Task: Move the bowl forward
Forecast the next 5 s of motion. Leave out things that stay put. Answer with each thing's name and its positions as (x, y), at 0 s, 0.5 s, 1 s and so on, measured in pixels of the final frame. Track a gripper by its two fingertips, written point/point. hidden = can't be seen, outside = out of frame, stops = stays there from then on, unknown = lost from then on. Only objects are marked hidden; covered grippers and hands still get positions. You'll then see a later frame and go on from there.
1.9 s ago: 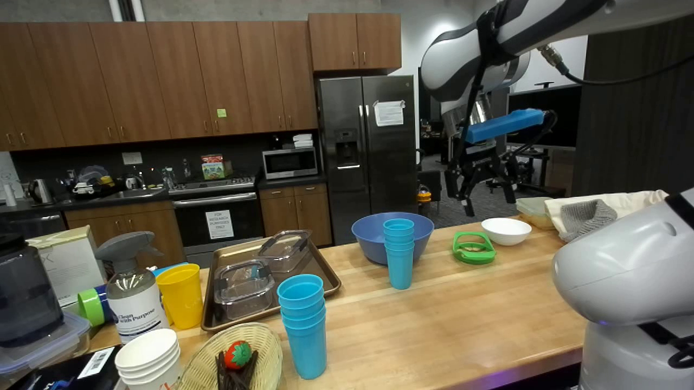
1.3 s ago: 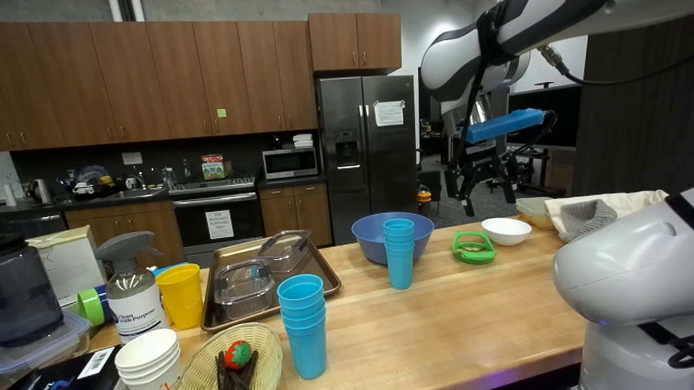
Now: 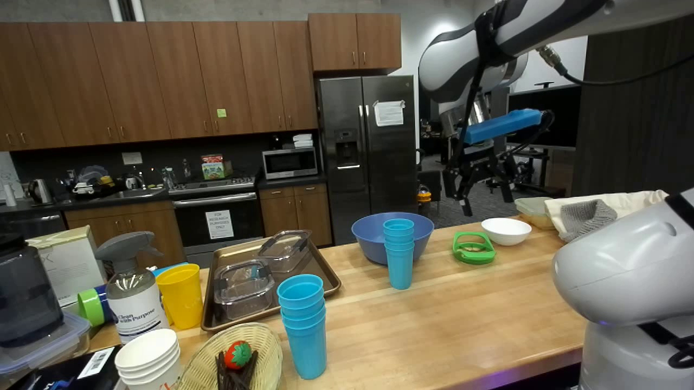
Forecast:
gripper: (508, 204)/(471, 217) (483, 189)/(449, 204) (450, 178)/(419, 193) (424, 189)/(393, 204) (415, 200)/(385, 216) (402, 209)/(373, 225) stops

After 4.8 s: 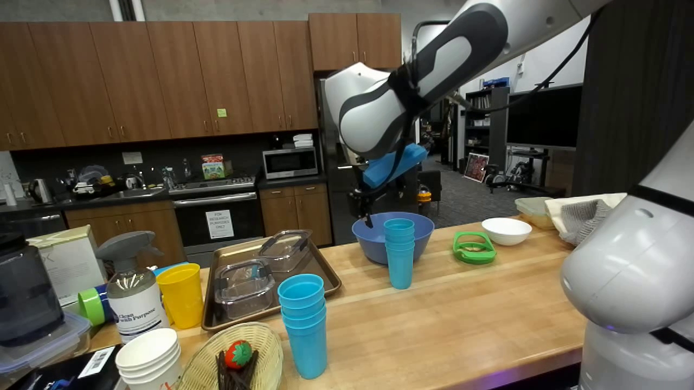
gripper: (398, 208)/(371, 226) (396, 207)/(370, 225) (396, 207)/(370, 225) (396, 207)/(370, 225) (396, 207)/(370, 225) (396, 207)/(370, 225) (396, 207)/(370, 225) (391, 205)/(366, 224) (370, 198)/(347, 218) (343, 206)/(323, 227) (351, 215)/(332, 238)

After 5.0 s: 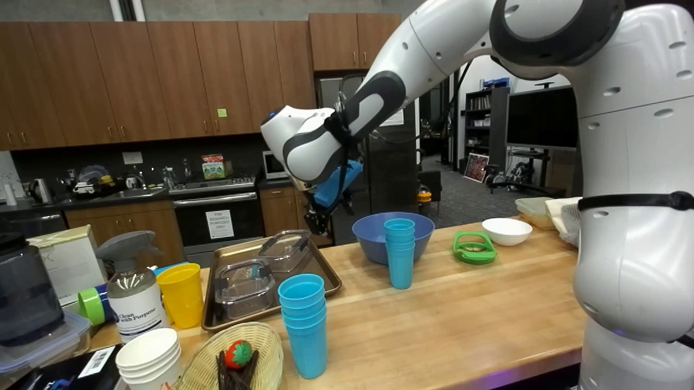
large blue bowl: (393, 237) (393, 237) (393, 237) (393, 237) (393, 237) (394, 237) (397, 232) (406, 219) (420, 204) (441, 201) (459, 207)
gripper: (351, 215)/(332, 238) (359, 219)/(340, 241) (359, 224)/(341, 247) (365, 230)/(348, 253) (375, 235)/(359, 256) (375, 246)/(369, 254) (371, 252)/(371, 252) (378, 240)/(378, 240) (388, 224)/(388, 224) (407, 221)/(407, 221) (419, 226)/(419, 226)

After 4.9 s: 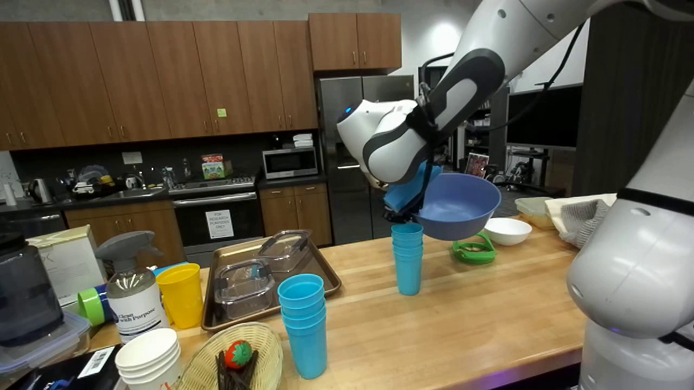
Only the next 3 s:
large blue bowl: (457, 206) (472, 216) (486, 231) (486, 237) (484, 247) (481, 257) (478, 265)
stack of turquoise cups: (408, 257) (403, 257) (401, 261) (394, 278) stops
gripper: (418, 226)/(418, 226) (430, 231)/(430, 231) (441, 246)/(441, 246) (444, 253)/(444, 253) (436, 267)/(436, 267) (435, 277)/(435, 277) (435, 275)/(434, 276)

